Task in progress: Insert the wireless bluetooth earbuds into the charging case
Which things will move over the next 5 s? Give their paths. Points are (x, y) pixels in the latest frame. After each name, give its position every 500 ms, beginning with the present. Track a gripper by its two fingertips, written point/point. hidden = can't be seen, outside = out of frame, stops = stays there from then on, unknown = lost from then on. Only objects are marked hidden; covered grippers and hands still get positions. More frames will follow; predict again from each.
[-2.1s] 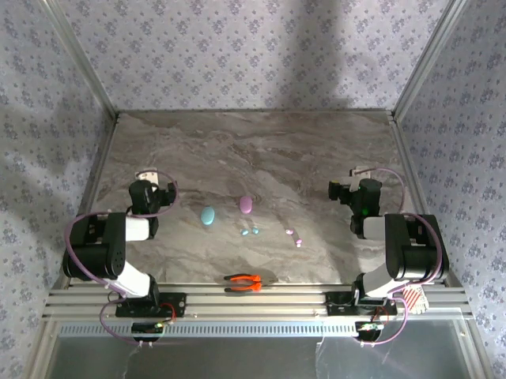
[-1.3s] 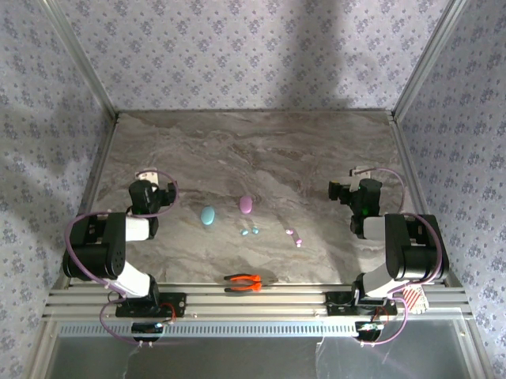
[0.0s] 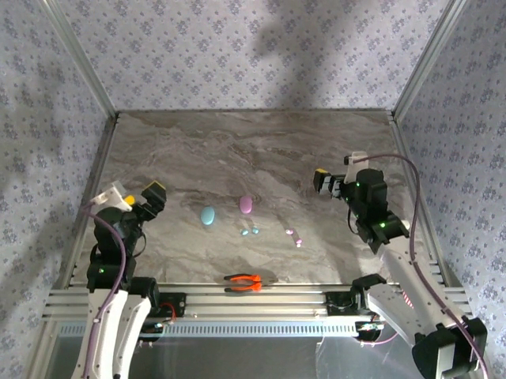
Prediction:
pink charging case: (246, 205) (246, 205) (246, 205) (246, 205) (247, 205) (248, 205) (250, 205) (252, 204) (254, 203) stops
robot's left gripper: (134, 196)/(156, 183) (160, 208)/(178, 193) (209, 197)/(231, 189) (229, 200)/(252, 194) (240, 208)/(263, 203) (250, 213)/(273, 210) (244, 194)/(267, 191) (238, 204)/(260, 198) (240, 210)/(262, 203) (251, 199)/(272, 191) (245, 198)/(269, 195)
robot's right gripper: (320, 171)/(350, 169) (318, 192)/(344, 197) (306, 197)/(332, 200) (307, 197)/(332, 201) (307, 198)/(332, 202) (310, 197)/(335, 201) stops

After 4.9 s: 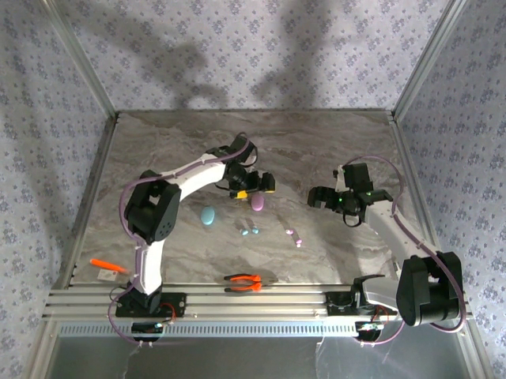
robot's left gripper: (248, 196)/(271, 191) (250, 197)/(268, 199) (249, 197)/(266, 200) (249, 199)/(265, 202) (249, 201)/(261, 203) (249, 201)/(261, 203) (250, 201)/(262, 203) (247, 202)/(258, 203) (242, 199)/(251, 196) (249, 201)/(256, 197) (250, 199)/(257, 195)
robot's right gripper: (312, 199)/(336, 204) (315, 198)/(336, 204) (316, 199)/(335, 204) (315, 199)/(334, 204) (315, 199)/(334, 204) (314, 199)/(333, 204) (314, 199)/(333, 204) (313, 200)/(332, 205) (301, 203)/(316, 209) (272, 195)/(285, 201) (262, 194)/(272, 201)

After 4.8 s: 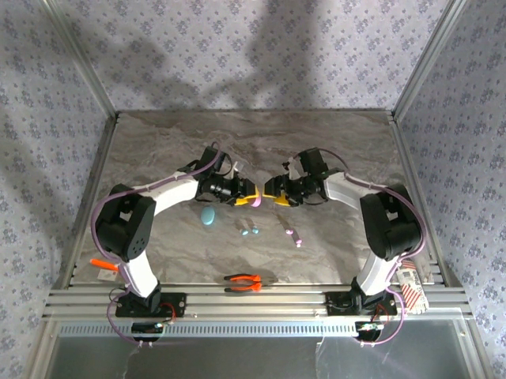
pink charging case: (255, 198) (254, 198) (253, 198) (252, 199) (253, 198) (254, 200) (255, 201) (259, 201) (265, 202) stops
robot's left gripper: (250, 200)/(257, 195) (250, 199)/(256, 195) (248, 200)/(254, 196) (247, 198)/(253, 194) (247, 198)/(253, 194) (247, 198)/(253, 194) (250, 201)/(255, 197) (254, 200)/(260, 196) (261, 202)/(268, 196) (261, 200)/(270, 192) (253, 200)/(266, 188)
robot's right gripper: (263, 194)/(274, 200) (259, 193)/(269, 200) (256, 194)/(265, 201) (260, 198)/(270, 206) (273, 195)/(273, 195) (262, 198)/(262, 198) (260, 195)/(260, 195) (261, 197)/(261, 197) (267, 199)/(267, 199) (266, 200)/(267, 200) (263, 199)/(263, 199)

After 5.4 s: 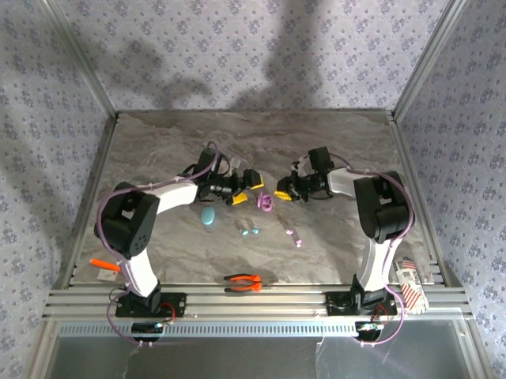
robot's left gripper: (247, 197)/(262, 184) (239, 203)/(258, 194) (234, 204)/(254, 196) (232, 207)/(252, 199) (233, 220)/(254, 215) (224, 238)/(247, 234) (223, 228)/(247, 224) (222, 226)/(247, 222) stops
robot's right gripper: (274, 192)/(276, 194) (267, 185)/(269, 187) (267, 195)/(268, 196) (271, 204)/(272, 204) (282, 204)/(288, 205) (294, 230)/(304, 231) (300, 236)/(309, 235) (294, 241)/(308, 240) (296, 247)/(312, 244) (304, 247)/(320, 243) (304, 236)/(317, 235)

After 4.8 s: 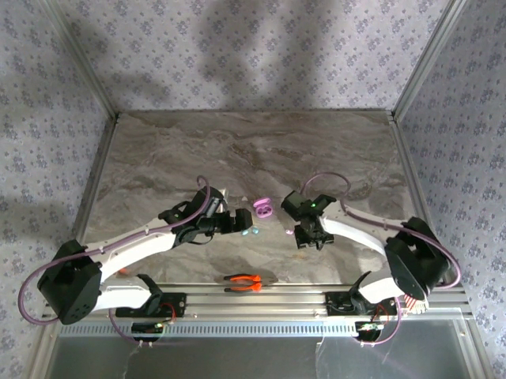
pink earbud: hidden (301, 242) (301, 242) (301, 242) (302, 243) (302, 243) (300, 240) (281, 218) (272, 212) (267, 210) (266, 210)
robot's left gripper: (226, 225)/(250, 220) (222, 222)/(245, 216) (218, 225)/(241, 218) (216, 226)/(239, 219) (216, 226)/(239, 220) (216, 227)/(239, 220) (216, 227)/(239, 220) (212, 222)/(234, 215) stops
robot's right gripper: (305, 242)/(322, 239) (301, 233)/(310, 232) (296, 235)/(301, 234) (296, 238)/(302, 237) (297, 241)/(304, 239) (299, 241)/(303, 240) (297, 236)/(300, 236) (279, 214)/(282, 215) (269, 207)/(271, 208) stops

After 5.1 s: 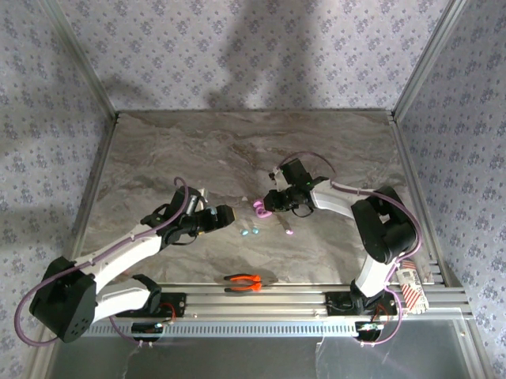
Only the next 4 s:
robot's left gripper: (210, 224)/(232, 216) (210, 224)/(232, 216) (211, 224)/(233, 216) (211, 224)/(233, 216) (211, 224)/(233, 216) (214, 223)/(235, 217) (221, 247)/(243, 244) (227, 250)/(252, 247) (228, 225)/(252, 220)
robot's right gripper: (265, 206)/(268, 206) (266, 207)/(268, 207) (265, 208)/(269, 208) (265, 209)/(271, 209) (267, 207)/(272, 207) (272, 202)/(287, 200) (293, 224)/(317, 224) (300, 238)/(322, 240) (308, 237)/(314, 238)

